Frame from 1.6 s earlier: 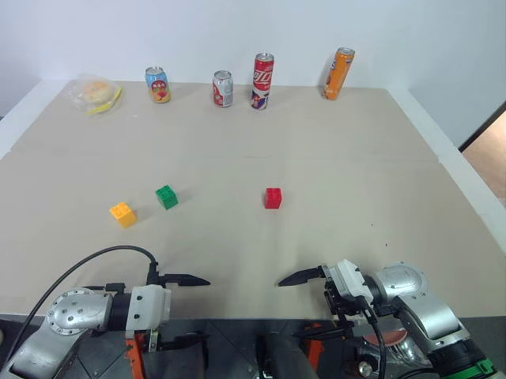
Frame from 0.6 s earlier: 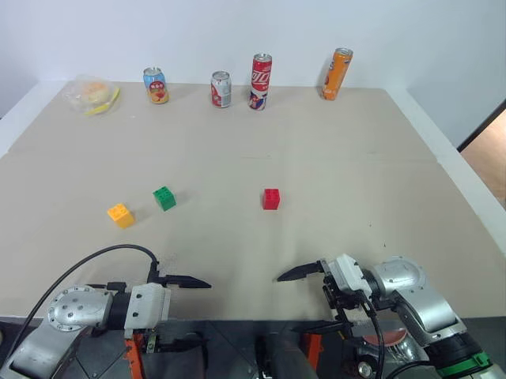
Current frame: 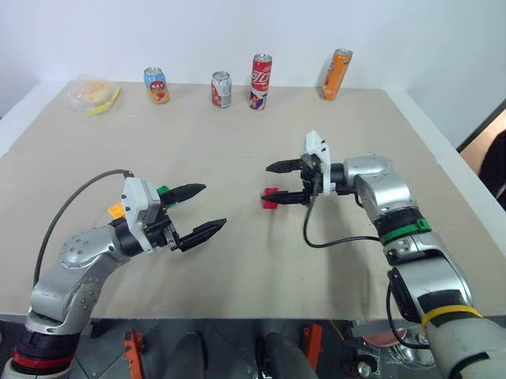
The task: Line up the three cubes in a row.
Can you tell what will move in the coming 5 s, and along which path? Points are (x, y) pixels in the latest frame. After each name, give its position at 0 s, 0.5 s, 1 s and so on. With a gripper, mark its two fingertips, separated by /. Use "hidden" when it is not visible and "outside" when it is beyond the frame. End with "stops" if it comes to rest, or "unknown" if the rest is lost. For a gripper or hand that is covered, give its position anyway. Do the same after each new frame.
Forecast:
red cube: (271, 198) (268, 197) (268, 204) (282, 239) (285, 249) stops
green cube: (164, 198) hidden hidden (161, 198) (161, 198) (161, 198) (161, 198) (161, 198) (160, 198) (161, 197) (176, 201)
left gripper: (206, 186)/(227, 220) (209, 184)/(231, 216) (213, 190)/(234, 223) (221, 227)/(232, 270) (225, 228)/(234, 271) (224, 226)/(234, 268) (221, 223)/(232, 262) (184, 195)/(198, 225) (157, 186)/(172, 208) (162, 189)/(174, 205) (178, 193)/(187, 210)
right gripper: (266, 169)/(261, 197) (264, 181)/(259, 202) (266, 197)/(261, 213) (281, 228)/(279, 250) (282, 238)/(281, 261) (282, 241)/(281, 264) (277, 235)/(287, 270) (255, 191)/(259, 230) (236, 170)/(232, 209) (237, 171)/(232, 210) (248, 180)/(246, 220)

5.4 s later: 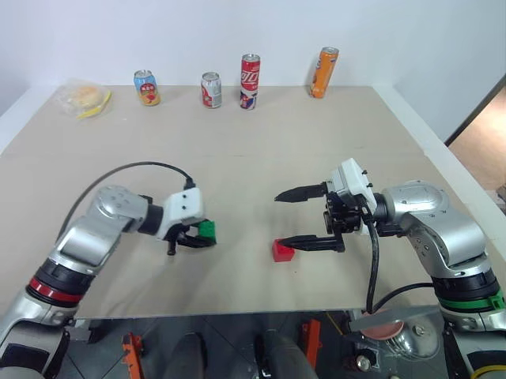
green cube: (206, 232) (218, 240) (229, 247) (234, 251) stops
yellow cube: hidden hidden (117, 216) (117, 216) (117, 216) (115, 217) (113, 217) (111, 218) (118, 218) (124, 219) (162, 238)
left gripper: (209, 223)/(216, 242) (220, 232)/(227, 250) (230, 241)/(238, 257) (236, 242)/(244, 264) (236, 236)/(246, 274) (193, 224)/(208, 257) (140, 211)/(159, 235) (100, 202)/(122, 220) (110, 206)/(130, 223) (119, 211)/(138, 225) (163, 228)/(176, 248)
right gripper: (274, 199)/(277, 242) (275, 201)/(277, 244) (276, 204)/(277, 246) (276, 204)/(277, 247) (276, 204)/(277, 246) (266, 197)/(267, 239) (254, 188)/(254, 230) (243, 182)/(244, 224) (243, 182)/(245, 225) (244, 182)/(245, 225) (261, 184)/(262, 227)

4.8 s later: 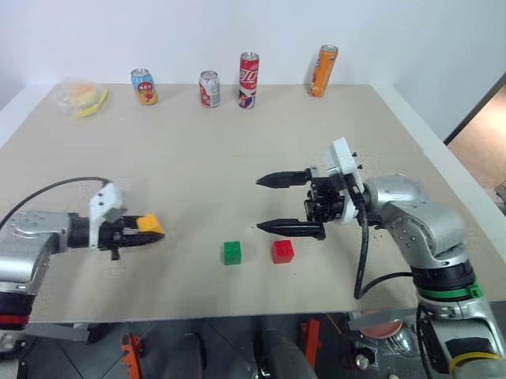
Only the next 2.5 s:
yellow cube: (149, 227) (182, 254) stops
left gripper: (149, 218)/(165, 235) (185, 243)/(193, 268) (180, 244)/(188, 268) (187, 229)/(195, 257) (194, 215)/(201, 246) (189, 162)/(206, 187)
right gripper: (256, 182)/(256, 225) (268, 187)/(270, 229) (269, 193)/(270, 235) (272, 189)/(273, 231) (275, 185)/(275, 227) (285, 171)/(281, 208)

